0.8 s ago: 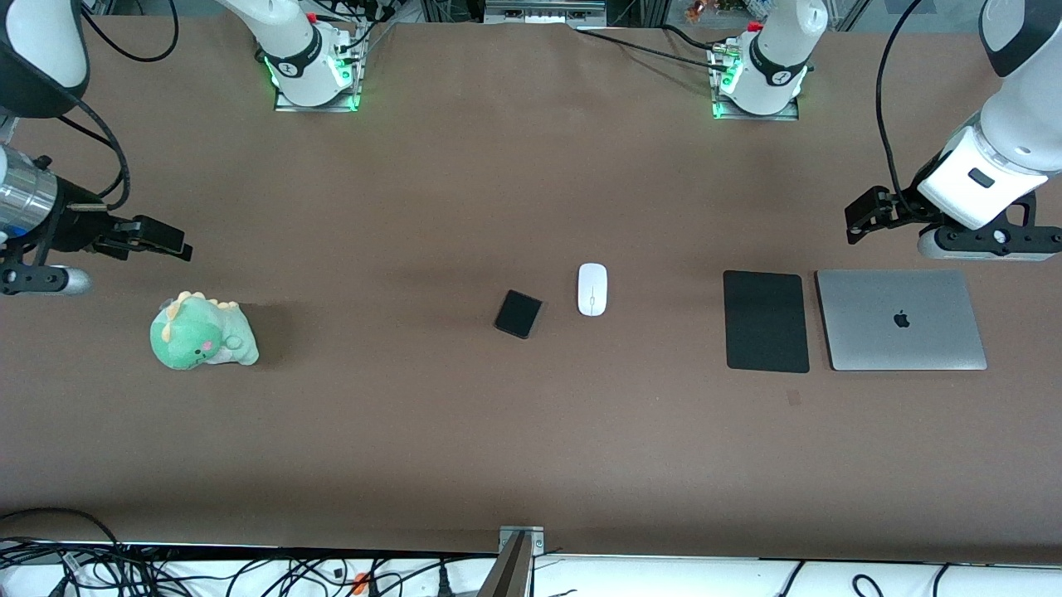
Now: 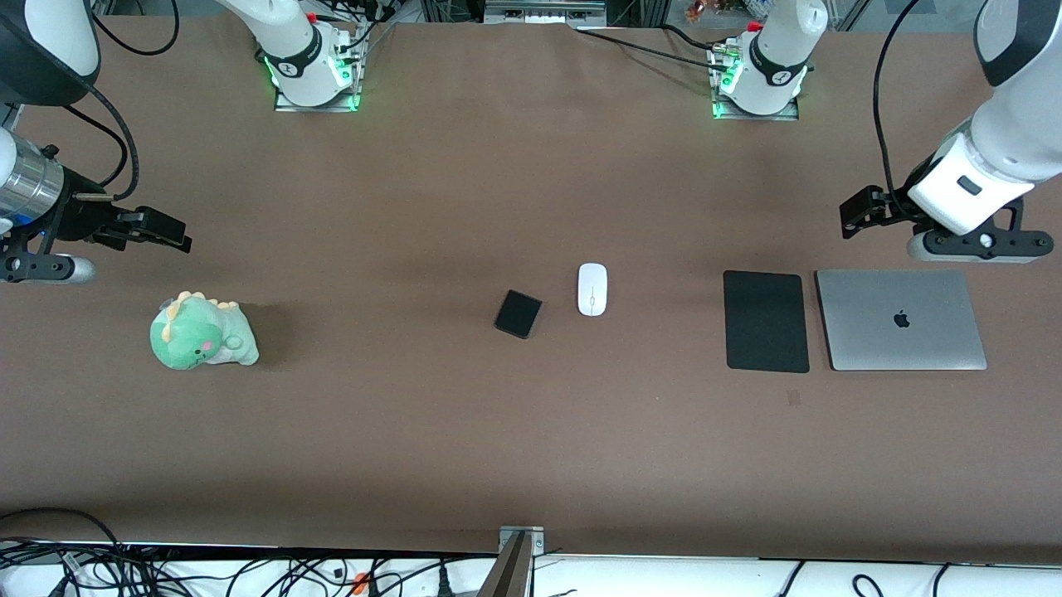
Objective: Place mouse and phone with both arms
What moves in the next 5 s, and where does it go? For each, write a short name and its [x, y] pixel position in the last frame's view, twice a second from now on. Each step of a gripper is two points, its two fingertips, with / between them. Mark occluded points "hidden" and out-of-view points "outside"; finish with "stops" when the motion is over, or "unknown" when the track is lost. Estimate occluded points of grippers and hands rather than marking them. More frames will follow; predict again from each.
white computer mouse: [592, 289] [592, 289] [592, 289] hidden hidden hidden hidden [787, 319] [767, 323] stops
robot's left gripper: [845, 232]/[910, 234] [742, 250]/[797, 252] [606, 298]/[652, 296] [573, 301]/[616, 303] [569, 290]/[611, 293] [580, 295]/[607, 297] [647, 301]/[678, 300] [776, 325]/[807, 326] [752, 326]/[783, 329] [783, 326]/[833, 329] [861, 270]/[928, 275]
robot's right gripper: [128, 245]/[186, 247] [118, 247]/[178, 250] [115, 247]/[174, 250] [112, 249]/[171, 252] [126, 250]/[183, 254] [209, 252]/[265, 250] [279, 271]/[329, 279] [407, 293]/[451, 310] [470, 288]/[513, 300] [488, 300]/[529, 311] [502, 301]/[541, 312]

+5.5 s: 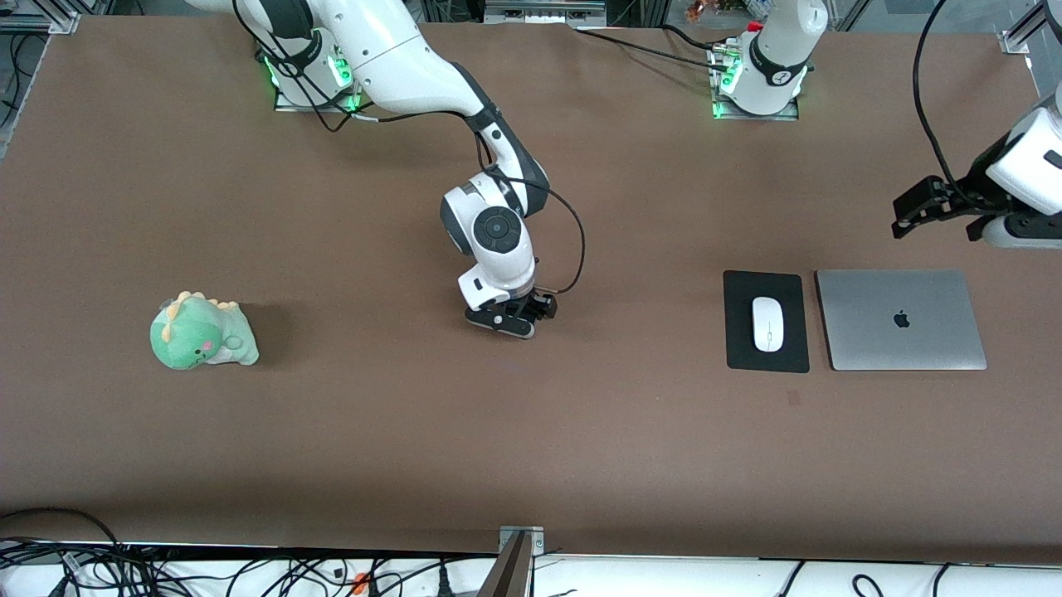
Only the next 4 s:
small black folded phone: [518, 313] [477, 331] [412, 348] [341, 354] [315, 346] stops
robot's left gripper: [897, 234]/[965, 236] [885, 226]/[954, 229] [877, 225]/[945, 228] [876, 225]/[944, 228] [871, 224]/[939, 228] stops
robot's right gripper: [504, 305]/[540, 315] [486, 316]/[520, 323] [392, 341]/[431, 341] [312, 348]/[350, 346] [294, 334]/[331, 335] [292, 333]/[329, 334] [261, 327]/[306, 327] [169, 305]/[223, 304] [113, 247]/[175, 246]

